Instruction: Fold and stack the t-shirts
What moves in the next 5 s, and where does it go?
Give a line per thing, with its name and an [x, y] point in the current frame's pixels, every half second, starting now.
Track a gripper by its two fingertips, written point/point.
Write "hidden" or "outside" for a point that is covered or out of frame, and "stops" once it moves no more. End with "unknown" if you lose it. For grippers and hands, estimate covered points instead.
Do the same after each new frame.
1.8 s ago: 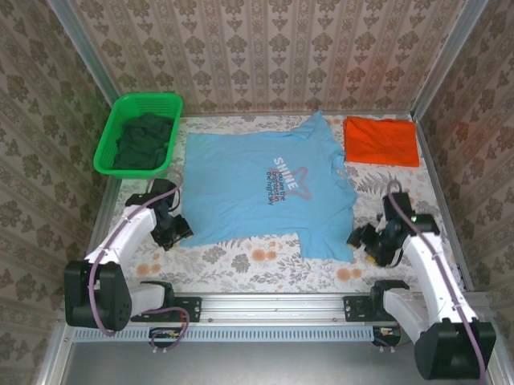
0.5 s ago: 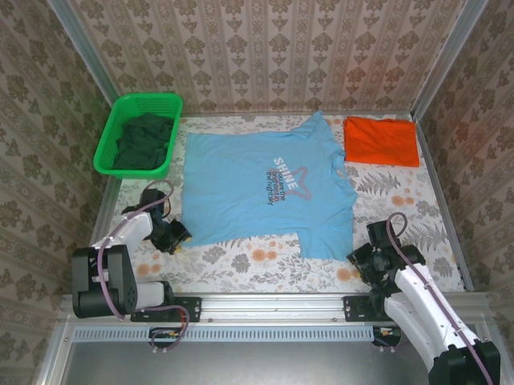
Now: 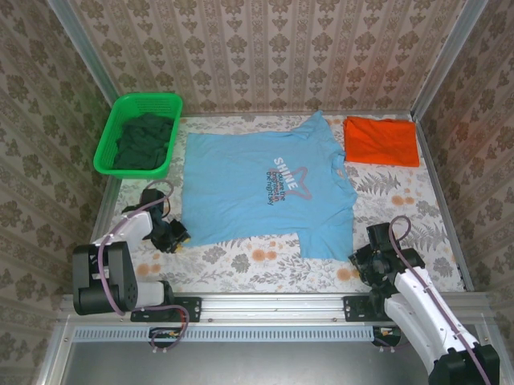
robot's left gripper: [182, 246]/[186, 242] [182, 246]/[185, 243] [182, 246]/[187, 241] [182, 246]/[186, 243] [182, 246]/[186, 242] [182, 246]/[186, 242] [182, 246]/[186, 242] [184, 244]/[184, 244] [179, 241]/[179, 241] [179, 245]/[179, 245] [178, 205]/[178, 205]
robot's right gripper: [352, 262]/[356, 270] [351, 261]/[356, 269] [347, 249]/[351, 256] [346, 253]/[351, 261] [347, 245]/[353, 254] [348, 251]/[354, 260] [348, 255]/[354, 263] [351, 260]/[352, 261] [345, 272]/[346, 272] [348, 267]/[349, 268] [332, 200]/[333, 200]

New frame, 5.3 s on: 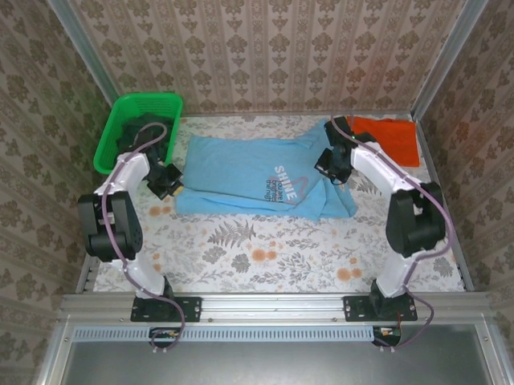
light blue t-shirt: [268, 174] [268, 174] [268, 173] [267, 176] [263, 190] [267, 203] stops
robot's left gripper: [179, 191]/[179, 191] [181, 195]/[183, 193] [180, 186]/[189, 179] [198, 205]/[205, 202] [188, 229]/[195, 226] [187, 219]/[198, 214] [235, 212]/[245, 212] [216, 232]/[227, 232] [209, 238]/[220, 238] [206, 237]/[217, 237] [204, 237]/[216, 237]
robot's right gripper: [325, 175]/[326, 175] [314, 157]/[315, 157] [327, 167]/[339, 174] [333, 201]/[338, 205] [335, 225]/[340, 230] [333, 231]/[341, 239] [318, 229]/[325, 234] [315, 230]/[322, 234] [319, 232]/[319, 232] [312, 213]/[313, 213] [296, 192]/[296, 193]

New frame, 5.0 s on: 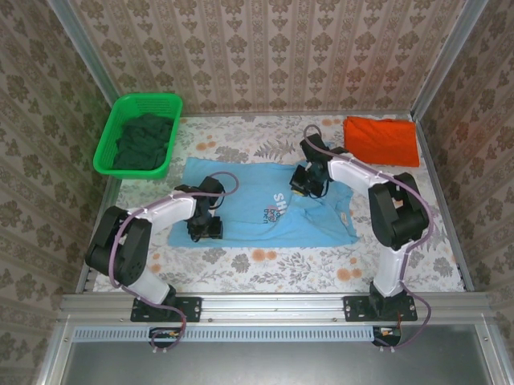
light blue t-shirt: [265, 202] [265, 202] [265, 202] [265, 202] [266, 203] [266, 203] [266, 203] [266, 204] [267, 204] [262, 209] [256, 216]
robot's left gripper: [204, 237]/[216, 237] [202, 232]/[216, 232] [258, 186]/[275, 186] [288, 191]/[301, 191] [287, 196]/[299, 197] [294, 198]/[294, 198] [275, 200]/[275, 200] [260, 193]/[266, 193] [217, 223]/[223, 222] [196, 242]/[200, 239] [182, 259]/[193, 251]
robot's right gripper: [295, 192]/[296, 192] [284, 187]/[297, 191] [328, 221]/[334, 226] [334, 235]/[339, 241] [336, 235]/[341, 241] [337, 236]/[342, 242] [339, 237]/[344, 242] [340, 235]/[348, 243] [324, 225]/[330, 230] [320, 242]/[328, 246] [324, 256]/[333, 260]

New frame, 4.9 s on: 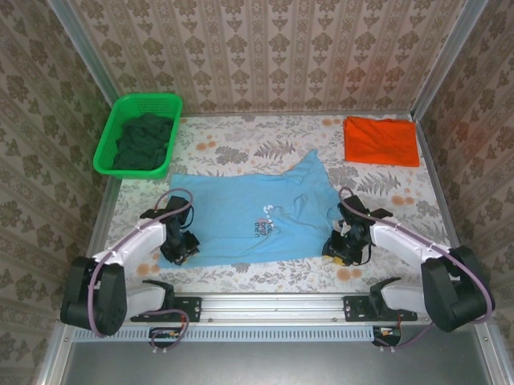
light blue t-shirt: [256, 216] [256, 216] [256, 216] [256, 216] [256, 216] [258, 214] [267, 210] [277, 206] stops
robot's left gripper: [187, 259]/[192, 255] [183, 187]/[203, 177] [198, 168]/[217, 162] [197, 166]/[214, 160] [198, 173]/[214, 166] [195, 172]/[213, 165] [202, 159]/[220, 150] [207, 152]/[222, 145] [208, 150]/[221, 145] [208, 151]/[218, 148] [209, 153]/[218, 152]
robot's right gripper: [325, 257]/[333, 261] [318, 223]/[331, 228] [316, 157]/[330, 165] [313, 141]/[323, 146] [314, 149]/[316, 150] [320, 149]/[320, 149] [351, 148]/[352, 149] [359, 140]/[359, 140] [357, 139]/[357, 139] [354, 139]/[354, 139] [351, 139]/[351, 140]

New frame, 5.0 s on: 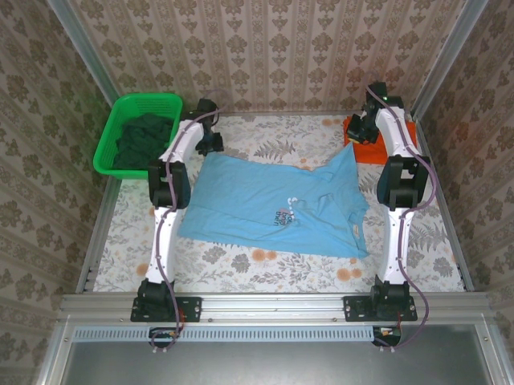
light blue t-shirt: [278, 205] [278, 205] [277, 206] [277, 208] [276, 210] [274, 214] [273, 217] [273, 217] [271, 216] [264, 213] [264, 213]
robot's left gripper: [209, 153]/[218, 152] [210, 154]/[211, 154] [213, 156]/[213, 156] [207, 153]/[207, 153] [200, 168]/[200, 168] [199, 168]/[199, 168] [191, 175]/[196, 175] [213, 173]/[226, 173] [211, 183]/[222, 181] [202, 180]/[217, 175] [252, 174]/[260, 171]
robot's right gripper: [351, 139]/[352, 140] [350, 139]/[350, 140] [349, 144]/[350, 144] [349, 155]/[349, 155] [349, 168]/[350, 168] [352, 185]/[353, 185] [348, 211]/[355, 216] [349, 199]/[355, 204] [346, 193]/[350, 196] [345, 170]/[354, 176] [305, 211]/[308, 212]

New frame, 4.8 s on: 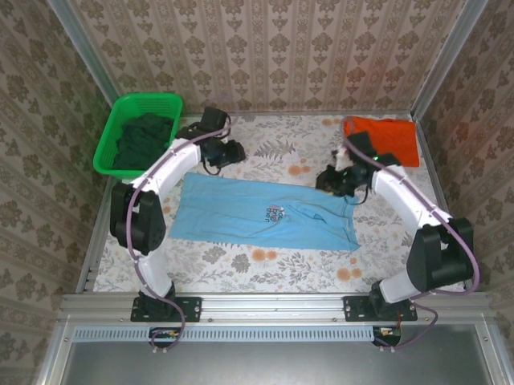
robot's left gripper: [231, 162]/[240, 159] [272, 190]/[277, 187] [290, 209]/[293, 208] [286, 210]/[290, 210] [282, 217]/[285, 217] [280, 215]/[284, 215] [275, 209]/[281, 208] [264, 194]/[274, 192] [218, 174]/[225, 173] [212, 178]/[219, 176] [212, 164]/[227, 160]
robot's right gripper: [317, 188]/[322, 190] [306, 216]/[313, 218] [309, 214]/[318, 215] [306, 214]/[313, 215] [306, 210]/[307, 210] [299, 213]/[300, 214] [292, 217]/[295, 219] [303, 203]/[315, 212] [332, 195]/[335, 198] [345, 182]/[354, 191] [337, 175]/[346, 183]

